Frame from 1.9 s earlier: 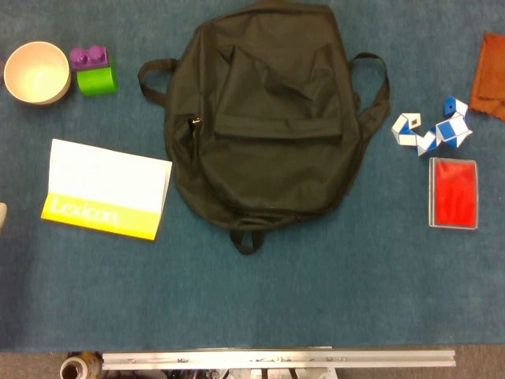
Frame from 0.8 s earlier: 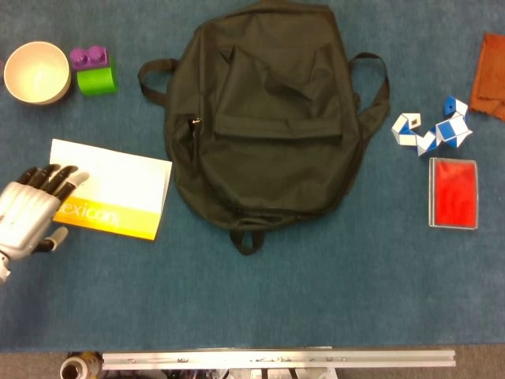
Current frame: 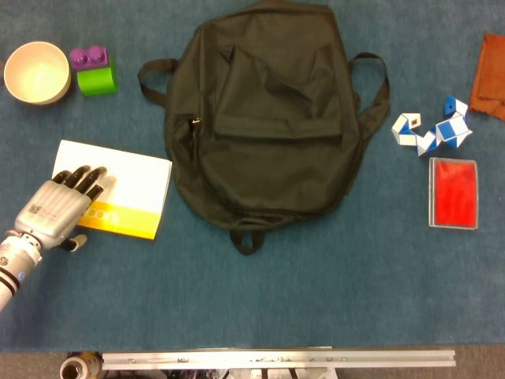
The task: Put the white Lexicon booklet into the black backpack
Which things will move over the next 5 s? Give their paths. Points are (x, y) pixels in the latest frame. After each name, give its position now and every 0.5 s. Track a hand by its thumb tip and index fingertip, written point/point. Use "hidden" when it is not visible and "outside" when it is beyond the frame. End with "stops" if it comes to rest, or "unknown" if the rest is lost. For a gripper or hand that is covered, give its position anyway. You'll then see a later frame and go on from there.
white and yellow Lexicon booklet: (108, 189) (109, 189) (113, 184) (118, 167) (122, 156) (113, 148) (105, 150) (101, 161) (101, 170) (102, 173) (98, 173)
left robot hand: (84, 238)/(113, 179) (92, 231)/(119, 173) (103, 224)/(123, 174) (110, 198)/(121, 164) (117, 181)/(123, 159) (112, 175)/(116, 156) (92, 178)/(92, 164) (85, 192)/(83, 177) (84, 201)/(82, 188) (84, 205)/(83, 191) (79, 206)/(78, 192)
right robot hand: outside outside outside outside outside outside (481, 193)/(474, 122) (376, 215)/(348, 159) (318, 220)/(286, 175) (302, 217)/(270, 176) (298, 189)/(270, 154)

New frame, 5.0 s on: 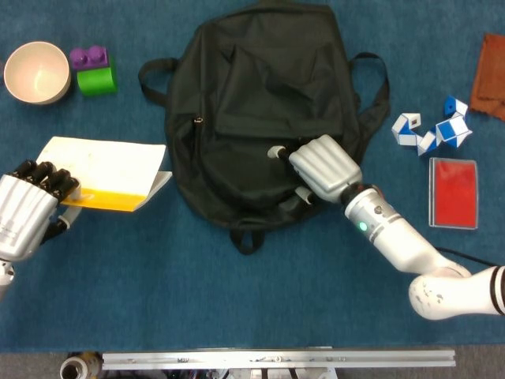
white and yellow Lexicon booklet: (98, 173) (100, 173) (131, 187) (182, 195) (237, 198) (249, 179) (275, 176) (280, 157) (262, 141) (249, 128) (248, 128)
left robot hand: (79, 206)/(78, 192) (80, 205)/(79, 191) (104, 220)/(101, 201) (150, 226)/(152, 211) (200, 223)/(207, 208) (222, 207)/(227, 192) (248, 201)/(254, 185) (254, 181)/(258, 163) (242, 166)/(245, 151) (236, 155)/(236, 141) (243, 158)/(245, 144)
right robot hand: (298, 189)/(270, 154) (288, 159)/(275, 145) (276, 114)/(265, 98) (259, 94)/(249, 77) (255, 79)/(245, 61) (259, 77)/(249, 59) (259, 70)/(250, 53) (259, 67)/(249, 50) (258, 64)/(250, 46) stops

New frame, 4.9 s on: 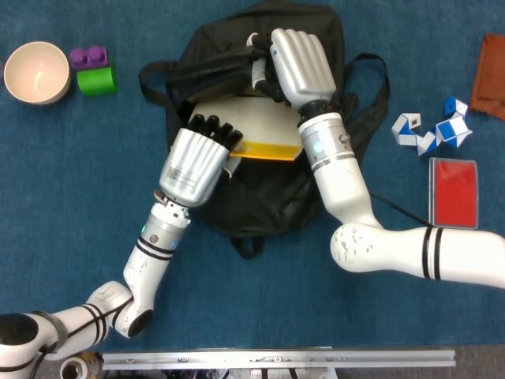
white and yellow Lexicon booklet: (245, 127) (259, 131) (268, 132) (268, 120) (261, 109) (252, 109) (256, 122) (257, 132) stops
left robot hand: (239, 158)/(240, 144) (260, 160)/(264, 147) (267, 162)/(274, 145) (267, 150)/(272, 132) (259, 139)/(262, 120) (250, 140)/(252, 120) (245, 155)/(255, 118) (229, 171)/(246, 116) (194, 187)/(208, 141) (148, 194)/(159, 138) (117, 192)/(124, 131)
right robot hand: (258, 62)/(249, 43) (253, 65)/(245, 47) (251, 62)/(242, 44) (251, 65)/(243, 47) (251, 67)/(243, 49) (250, 69)/(241, 51) (252, 68)/(243, 51) (257, 67)/(248, 50) (264, 74)/(255, 57) (267, 105)/(250, 83) (261, 149)/(240, 89)

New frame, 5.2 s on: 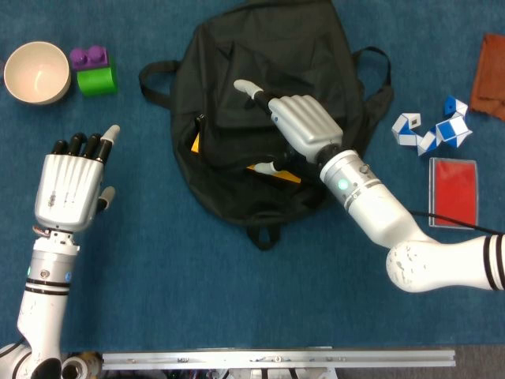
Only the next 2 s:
left robot hand: (111, 189)/(116, 128) (102, 188)/(104, 126) (86, 182)/(80, 118) (44, 187)/(30, 124) (14, 200)/(0, 138)
right robot hand: (256, 167)/(236, 84) (276, 157)/(257, 79) (380, 106)/(377, 77) (496, 126)/(497, 111) outside

